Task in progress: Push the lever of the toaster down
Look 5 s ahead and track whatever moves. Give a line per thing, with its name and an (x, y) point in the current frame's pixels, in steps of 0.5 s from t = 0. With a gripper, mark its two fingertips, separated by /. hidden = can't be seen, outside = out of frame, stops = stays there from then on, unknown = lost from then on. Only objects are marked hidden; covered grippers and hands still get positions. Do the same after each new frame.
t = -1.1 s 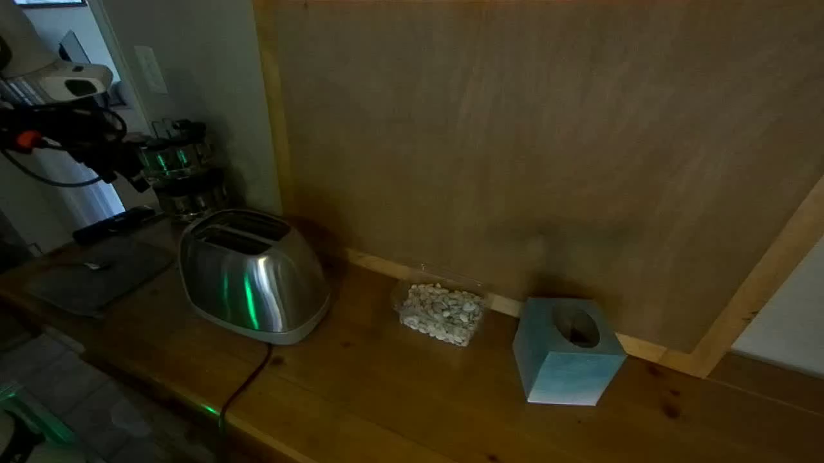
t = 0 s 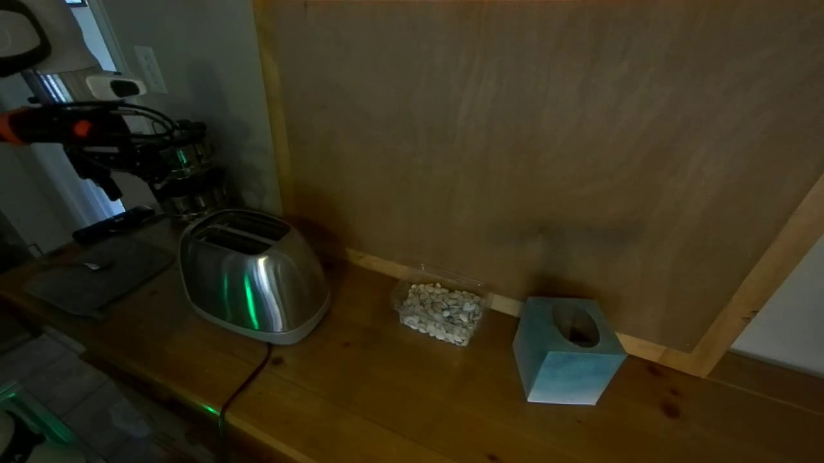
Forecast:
gripper: (162, 200)/(119, 198) (183, 194)/(135, 204) (190, 192)/(141, 208) (192, 192)/(144, 210) (190, 191)/(142, 209) (186, 186)/(141, 207) (189, 185)/(151, 205) (189, 196)/(175, 204) (189, 211)/(188, 211) (182, 226)/(182, 226) (185, 228)/(185, 228)

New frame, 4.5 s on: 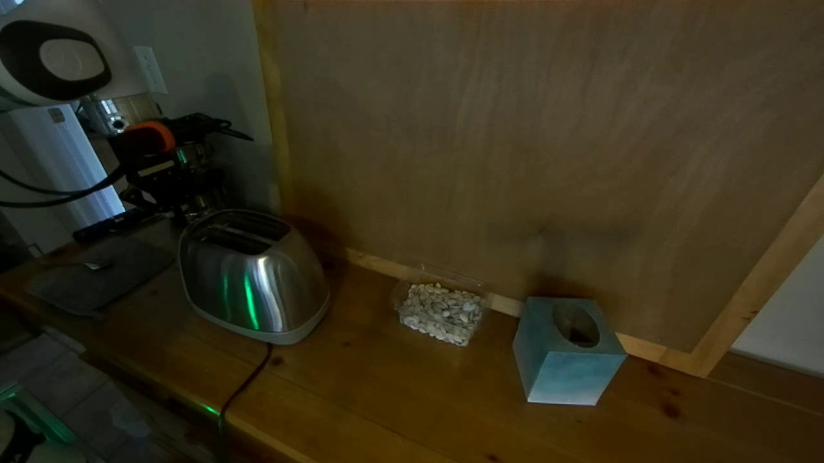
gripper: (182, 225)/(182, 225) (185, 228)/(184, 228) (189, 227)/(189, 227) (193, 239)/(192, 239) (195, 245)/(194, 245) (195, 245)/(195, 245) (191, 233)/(190, 233) (191, 207)/(178, 214) (206, 177)/(162, 193) (201, 170)/(146, 181) (190, 176)/(143, 180)

